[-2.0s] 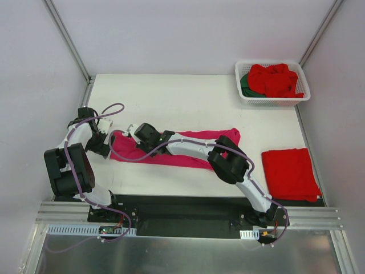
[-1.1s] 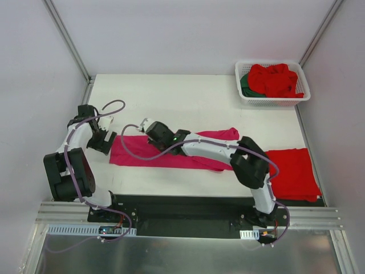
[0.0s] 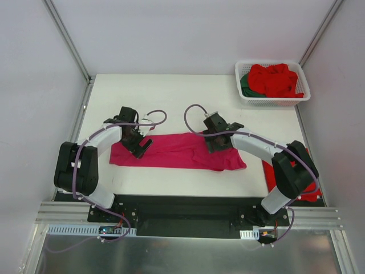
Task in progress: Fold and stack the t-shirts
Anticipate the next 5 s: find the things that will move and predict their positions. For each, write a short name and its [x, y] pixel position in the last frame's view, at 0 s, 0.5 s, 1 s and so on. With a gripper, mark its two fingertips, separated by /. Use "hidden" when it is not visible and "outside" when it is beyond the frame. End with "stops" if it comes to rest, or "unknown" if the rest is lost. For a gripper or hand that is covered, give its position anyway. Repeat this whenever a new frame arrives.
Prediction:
left gripper: [151, 140]/[139, 158] [151, 143]/[137, 161] [147, 144]/[134, 163] [136, 140]/[124, 159] [126, 135]/[114, 155] [121, 131]/[109, 150] [120, 129]/[108, 147] [120, 125]/[107, 144] [121, 123]/[109, 142] [128, 127]/[116, 146] [128, 132]/[116, 150]
right gripper: [210, 152]/[229, 148] [210, 158]/[230, 153] [210, 158]/[230, 153] [209, 158]/[229, 152] [207, 158]/[228, 152] stops

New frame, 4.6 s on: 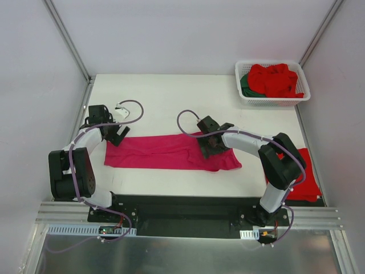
pink t-shirt: [175, 152] [175, 152] [173, 150] [168, 150] [168, 149] [167, 148] [167, 147] [167, 147] [164, 148] [173, 147] [175, 148]
left gripper: [129, 128]/[117, 146] [128, 132]/[116, 151] [126, 130]/[114, 148] [125, 145]/[112, 162] [136, 153]/[120, 169] [146, 162]/[129, 175] [157, 170]/[137, 181] [160, 159]/[140, 171] [160, 165]/[139, 174] [173, 174]/[151, 178] [182, 173]/[160, 177]
right gripper: [205, 158]/[225, 152] [205, 158]/[225, 151] [204, 156]/[223, 150] [199, 145]/[217, 139] [197, 135]/[215, 129] [196, 125]/[213, 120] [195, 115]/[211, 110] [187, 113]/[207, 109] [182, 125]/[202, 118] [188, 119]/[208, 114] [188, 122]/[208, 117]

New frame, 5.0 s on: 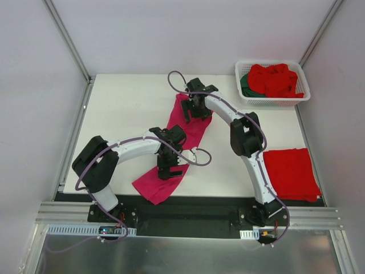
pink t-shirt: [176, 148] [177, 147] [177, 147] [181, 144] [188, 136] [188, 136] [188, 136] [190, 136] [193, 138] [201, 146] [203, 147]
left gripper: [182, 173]/[160, 177] [164, 144]/[144, 157] [150, 141]/[131, 157] [148, 142]/[129, 159] [146, 142]/[128, 160] [143, 143]/[125, 162] [127, 140]/[113, 162] [114, 135]/[104, 159] [112, 132]/[105, 156] [112, 129]/[106, 153] [113, 128]/[107, 153]
right gripper: [188, 123]/[208, 118] [176, 127]/[193, 119] [178, 134]/[194, 124] [186, 124]/[203, 116] [187, 129]/[205, 121] [174, 157]/[189, 147] [165, 171]/[179, 159] [165, 174]/[179, 161] [172, 179]/[183, 165] [188, 189]/[198, 175] [190, 164]/[202, 153]

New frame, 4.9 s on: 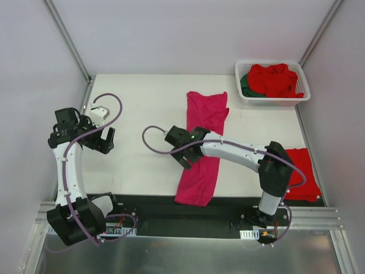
pink t-shirt: [203, 147] [203, 147] [203, 147] [203, 147] [202, 146] [193, 140] stops
left gripper: [113, 128]/[107, 153] [113, 129]/[107, 155] [114, 130]/[108, 156] [115, 131]/[108, 156] [115, 131]/[108, 156] [115, 131]/[109, 157] [116, 131]/[110, 157] [121, 125]/[116, 151] [126, 118]/[123, 145] [129, 112]/[129, 139] [126, 122]/[114, 137]
right gripper: [189, 168]/[200, 157] [191, 139]/[211, 132] [192, 128]/[216, 124] [198, 126]/[222, 124] [196, 130]/[219, 128] [183, 123]/[206, 119] [186, 127]/[209, 121] [186, 136]/[208, 128] [194, 142]/[216, 136] [202, 148]/[225, 143] [192, 142]/[214, 137]

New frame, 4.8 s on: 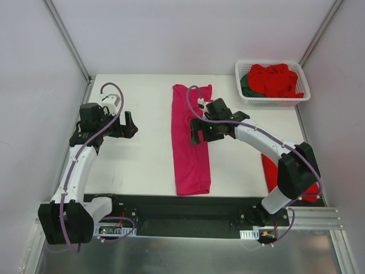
left gripper: [128, 111]/[130, 138] [125, 135]/[94, 135] [135, 138]/[105, 134] [138, 136]/[108, 132] [136, 136]/[105, 134] [130, 130]/[99, 132] [129, 130]/[99, 132] [128, 130]/[98, 131] [128, 129]/[98, 130] [127, 106]/[119, 111] [127, 83]/[141, 97]
right gripper: [194, 144]/[217, 140] [190, 138]/[211, 132] [197, 139]/[216, 133] [201, 140]/[219, 134] [201, 141]/[219, 135] [200, 142]/[219, 136] [202, 144]/[220, 138] [199, 146]/[218, 141] [197, 149]/[216, 143] [199, 149]/[217, 144] [202, 132]/[218, 130]

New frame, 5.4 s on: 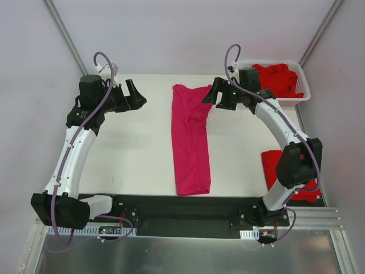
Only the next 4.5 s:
left gripper: [128, 79]/[146, 101] [140, 81]/[158, 103] [148, 58]/[165, 80] [147, 64]/[164, 85] [153, 70]/[167, 91] [160, 76]/[171, 98] [162, 75]/[173, 97] [168, 75]/[180, 96] [171, 75]/[183, 96] [172, 76]/[184, 97]
right gripper: [202, 102]/[217, 107] [214, 107]/[228, 115] [213, 92]/[225, 100] [208, 96]/[220, 105] [206, 99]/[219, 107] [205, 102]/[218, 109] [202, 99]/[215, 106] [199, 102]/[213, 108] stops

